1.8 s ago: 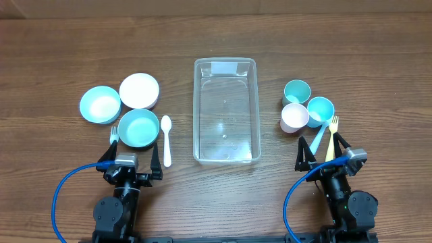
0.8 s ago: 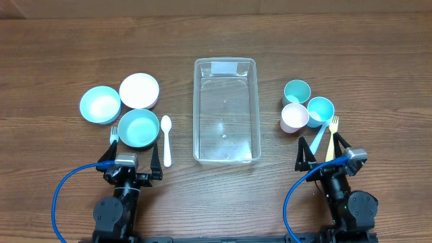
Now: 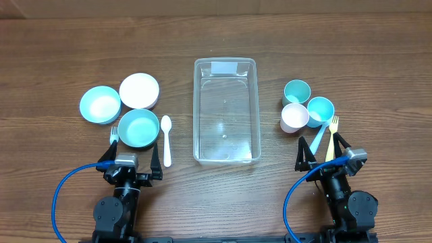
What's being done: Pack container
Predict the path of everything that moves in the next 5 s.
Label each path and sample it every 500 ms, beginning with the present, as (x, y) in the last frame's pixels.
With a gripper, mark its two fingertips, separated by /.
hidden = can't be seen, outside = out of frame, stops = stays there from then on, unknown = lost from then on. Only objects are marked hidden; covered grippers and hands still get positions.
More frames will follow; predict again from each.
robot's left gripper: (118, 141)/(155, 144) (118, 141)/(155, 144) (118, 141)/(155, 144) (118, 141)/(155, 144) (138, 142)/(172, 154) (137, 101)/(171, 106) (147, 126)/(164, 126) (154, 124)/(168, 126) (154, 122)/(161, 123) (156, 131)/(156, 131) (199, 85)/(199, 85)

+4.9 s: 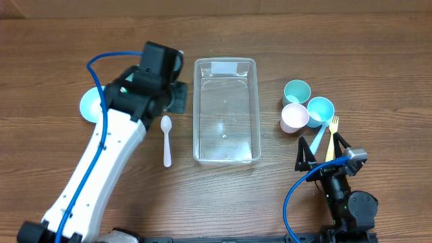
teal bowl: hidden (221, 80) (220, 82) hidden (219, 89) (219, 89) (219, 89) (219, 89) hidden hidden (219, 89)
white bowl: hidden (140, 88) (140, 88) (140, 88) (140, 88) (140, 88) (135, 87) (151, 67) (199, 65) (218, 80) (219, 86)
robot's left gripper: (175, 92)/(175, 92) (242, 95)/(243, 95) (232, 94)/(235, 97) (207, 70)/(225, 80) (144, 89)/(165, 92) (149, 89)/(166, 96) (152, 94)/(152, 94) (160, 69)/(161, 69) (227, 86)/(227, 86) (234, 95)/(234, 95) (215, 80)/(232, 101)

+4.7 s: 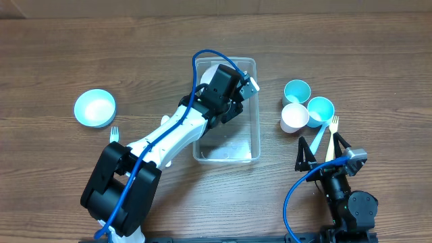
light blue bowl: (95, 108) (95, 108) hidden (95, 108) (95, 108) (103, 106) (158, 90) (214, 74) (216, 76) (219, 87) (219, 87)
robot's left gripper: (231, 94)/(233, 97) (176, 73)/(205, 89) (93, 119)/(121, 112) (110, 112)/(124, 113) (114, 111)/(116, 111) (116, 103)/(116, 103) (215, 68)/(215, 68) (232, 86)/(232, 86) (233, 86)/(233, 86) (221, 75)/(237, 86) (91, 99)/(125, 82)

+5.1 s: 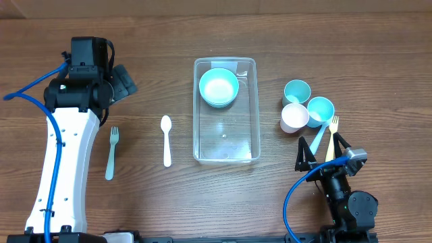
blue cup: (320, 111) (320, 111) (320, 111) (320, 111) (320, 111) (322, 102) (325, 86) (246, 108) (220, 118) (225, 116) (233, 112)
robot's right gripper: (301, 138)/(334, 135) (323, 129)/(361, 130) (320, 110)/(355, 118) (322, 101)/(345, 107) (322, 110)/(341, 118) (327, 118)/(329, 118) (334, 92)/(334, 92) (249, 106)/(249, 106) (230, 116)/(230, 116) (236, 118)/(236, 118) (244, 113)/(244, 113)

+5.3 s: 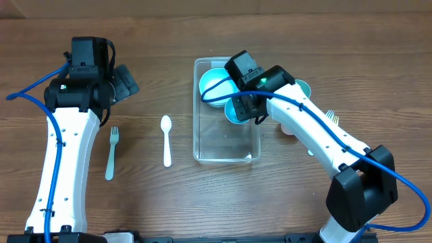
blue cup: (238, 110) (242, 115) (242, 114) (242, 114) (242, 114) (242, 117) stops
pale pink cup: (295, 119) (295, 119) (295, 119) (296, 121) (272, 105) (242, 111) (241, 116) stops
green cup: (296, 95) (296, 95) (296, 95) (296, 95) (296, 95) (296, 95) (296, 95) (296, 95) (296, 95) (294, 102) (263, 95)
robot's right gripper: (251, 108)/(251, 108) (242, 116)/(258, 112) (289, 92)/(308, 95) (303, 124)/(312, 128) (299, 99)/(299, 99) (248, 112)/(249, 112) (252, 115)/(256, 114) (298, 88)/(320, 93) (295, 98)/(312, 103) (304, 109)/(304, 109) (275, 95)/(275, 95)

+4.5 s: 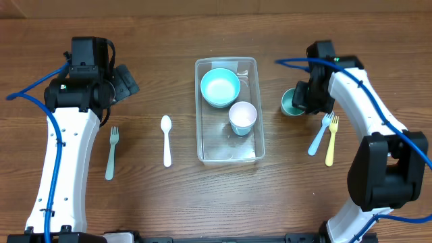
green cup: (294, 102) (263, 95) (252, 109) (245, 114) stops
blue plastic fork: (321, 132) (321, 132) (321, 132) (321, 132) (321, 132) (321, 132) (321, 132) (321, 132) (322, 131) (304, 123) (256, 112)
robot's right gripper: (304, 109)/(304, 109) (275, 95)/(275, 95) (264, 110)/(264, 110) (256, 117)/(267, 116) (308, 113)/(330, 119) (321, 128)/(340, 138) (309, 132)/(326, 140) (311, 129)/(327, 136) (319, 133)/(322, 135) (325, 123)/(328, 124) (249, 110)/(251, 110)

